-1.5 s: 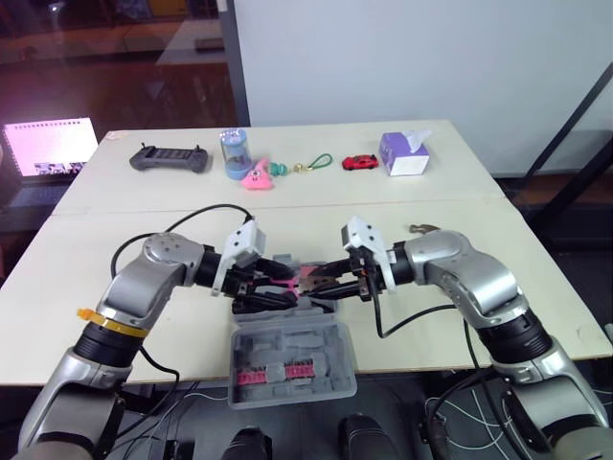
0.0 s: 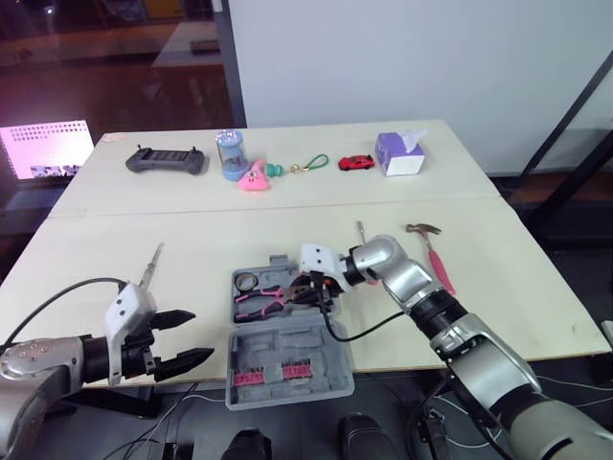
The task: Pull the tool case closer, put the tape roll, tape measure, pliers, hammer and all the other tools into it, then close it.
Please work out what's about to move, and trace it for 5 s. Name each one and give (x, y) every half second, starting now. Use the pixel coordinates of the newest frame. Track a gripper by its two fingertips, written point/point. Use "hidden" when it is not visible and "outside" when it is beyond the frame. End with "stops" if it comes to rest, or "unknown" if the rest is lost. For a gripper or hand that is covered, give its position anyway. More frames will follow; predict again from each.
grey plastic tool case: (290, 333) (290, 333) (290, 333) (290, 333) (290, 333) (290, 333) (290, 333) (290, 328) (289, 313) (288, 298) (290, 294)
pink and black pliers: (273, 301) (276, 303) (278, 304) (279, 305) (279, 306) (281, 306) (282, 306) (282, 302) (281, 289) (280, 276) (281, 272)
black tape roll: (248, 282) (248, 282) (248, 282) (248, 282) (248, 282) (248, 282) (248, 282) (249, 277) (252, 266) (254, 254) (256, 251)
pink tape measure: hidden hidden hidden hidden (316, 280) (316, 280) (316, 280) (316, 276) (316, 265) (315, 255) (316, 252)
left gripper: (195, 315)/(215, 351) (202, 300)/(222, 335) (209, 284)/(228, 319) (205, 289)/(224, 322) (207, 299)/(223, 328) (222, 309)/(230, 329) (236, 320)/(237, 330) (245, 320)/(241, 325) (245, 305)/(240, 310) (245, 290)/(240, 295) (223, 286)/(226, 296)
right gripper: (290, 287)/(291, 301) (285, 287)/(288, 297) (279, 287)/(285, 294) (280, 286)/(288, 298) (289, 290)/(297, 304) (307, 301)/(312, 311) (325, 312)/(327, 318) (335, 314)/(335, 317) (332, 301)/(333, 304) (328, 288)/(331, 292) (341, 283)/(342, 288)

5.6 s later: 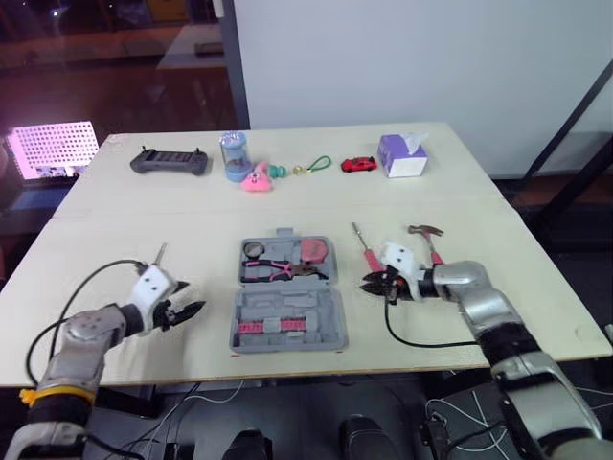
clear tester screwdriver: (158, 267) (158, 267) (158, 267) (158, 267) hidden (158, 267) (158, 267) (158, 267) (158, 266) (166, 265) (188, 276)
left gripper: (190, 284)/(206, 302) (132, 299)/(161, 312) (75, 315)/(117, 323) (154, 251)/(182, 276) (199, 244)/(219, 274) (154, 273)/(184, 297) (112, 280)/(151, 287) (139, 268)/(163, 265) (169, 259)/(180, 256) (177, 259)/(182, 270) (195, 271)/(200, 280)
right gripper: (362, 278)/(359, 287) (424, 279)/(409, 292) (486, 280)/(460, 298) (434, 255)/(412, 280) (405, 252)/(385, 286) (364, 232)/(357, 274) (327, 231)/(329, 276) (335, 232)/(333, 275) (356, 230)/(347, 271) (361, 229)/(351, 269) (361, 231)/(349, 271)

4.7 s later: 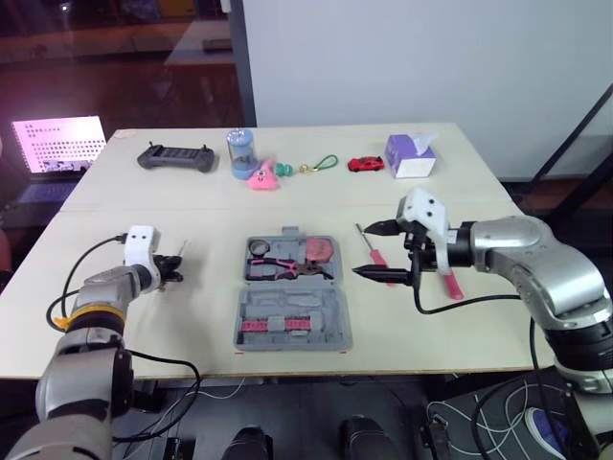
pink and black pliers: (284, 270) (284, 270) (284, 270) (284, 270) (284, 270) (284, 270) (284, 270) (284, 270) (287, 269) (292, 265) (295, 262)
black tape roll: (259, 249) (259, 249) (259, 249) (259, 249) (259, 249) (259, 249) hidden hidden (263, 246) (268, 242) (271, 239)
clear tester screwdriver: (171, 265) (199, 283) (201, 284) (205, 283) (200, 283) (209, 271) (239, 274) (266, 289) (280, 292) (285, 289) (286, 286)
left gripper: (182, 259)/(183, 278) (204, 279)/(212, 281) (202, 287)/(213, 290) (198, 285)/(212, 288) (205, 285)/(202, 289) (225, 265)/(226, 271) (251, 273)/(251, 281) (263, 287)/(261, 294) (276, 290)/(274, 297) (283, 290)/(281, 298) (281, 285)/(280, 292)
right gripper: (363, 230)/(351, 269) (359, 232)/(348, 272) (361, 235)/(350, 274) (358, 236)/(348, 275) (359, 236)/(348, 274) (350, 251)/(339, 291) (347, 262)/(335, 303) stops

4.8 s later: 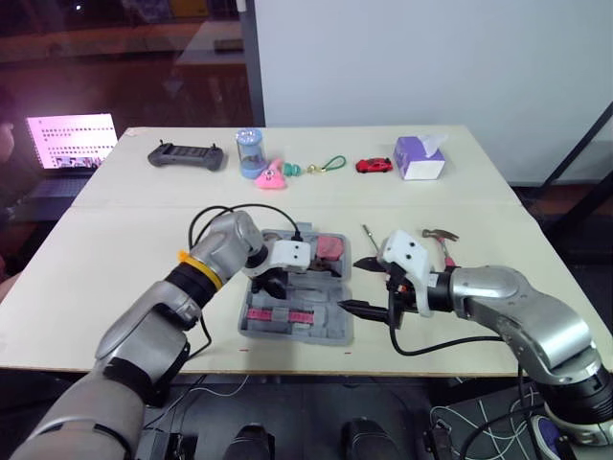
left gripper: (286, 290)/(284, 298) (273, 277)/(273, 284) (259, 263)/(262, 270) (270, 276)/(271, 281) (275, 279)/(275, 284) (281, 280)/(280, 285) (283, 278)/(282, 283) (288, 273)/(288, 280) (258, 247)/(264, 257) (163, 272)/(184, 285) (137, 278)/(163, 297)
right gripper: (352, 264)/(337, 303) (349, 263)/(335, 302) (346, 262)/(332, 301) (346, 263)/(332, 302) (347, 264)/(332, 303) (347, 264)/(332, 303) (347, 264)/(332, 303) (349, 263)/(335, 302) (374, 253)/(356, 287) (451, 274)/(427, 298) (488, 285)/(460, 307)

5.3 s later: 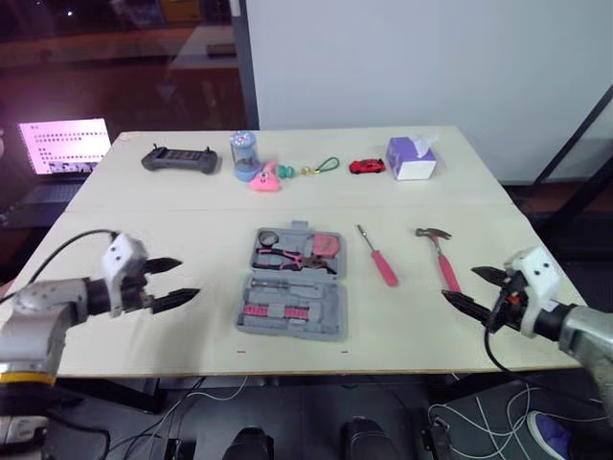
pink-handled claw hammer: (441, 260) (441, 260) (441, 260) (435, 258) (432, 261) (427, 292) (422, 314) (421, 313) (419, 311) (427, 313) (447, 320)
left gripper: (183, 262)/(201, 289) (261, 231)/(272, 266) (257, 234)/(274, 272) (236, 240)/(261, 278) (243, 248)/(267, 284) (268, 255)/(287, 292) (282, 262)/(299, 298) (273, 268)/(292, 303) (265, 274)/(285, 308) (259, 278)/(280, 311) (256, 279)/(278, 312)
right gripper: (471, 269)/(442, 291) (449, 292)/(430, 286) (443, 230)/(425, 249) (427, 227)/(414, 250) (423, 232)/(420, 254) (419, 260)/(414, 283) (416, 280)/(408, 303) (414, 277)/(405, 297) (412, 274)/(402, 292) (421, 275)/(411, 292) (445, 283)/(437, 299)

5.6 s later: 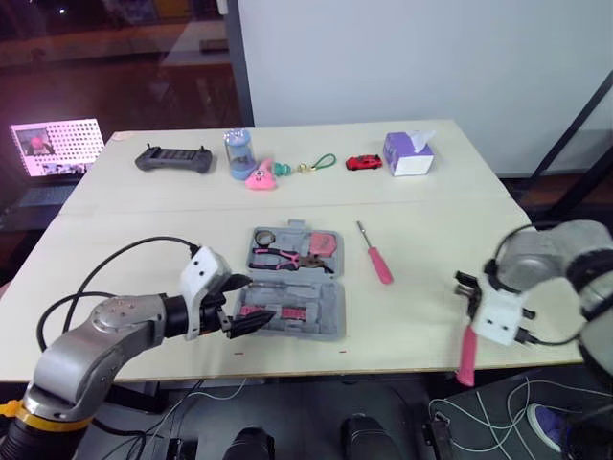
pink-handled claw hammer: (472, 329) (460, 304) (448, 280) (439, 273) (422, 282) (422, 281) (422, 280) (422, 280) (394, 283) (346, 288) (317, 291)
left gripper: (254, 280)/(276, 312) (256, 280)/(278, 313) (258, 280)/(280, 313) (260, 281)/(282, 316) (261, 279)/(283, 314) (267, 274)/(286, 312) (275, 268)/(292, 307) (276, 268)/(292, 307) (250, 275)/(268, 314) (209, 286)/(229, 322) (185, 293)/(206, 327)
right gripper: (475, 292)/(469, 309) (465, 286)/(458, 298) (456, 279)/(447, 288) (448, 282)/(439, 289) (430, 285)/(420, 292) (434, 282)/(419, 283) (436, 281)/(418, 281) (429, 287)/(417, 291) (405, 286)/(399, 293) (361, 286)/(359, 295) (335, 286)/(335, 296)

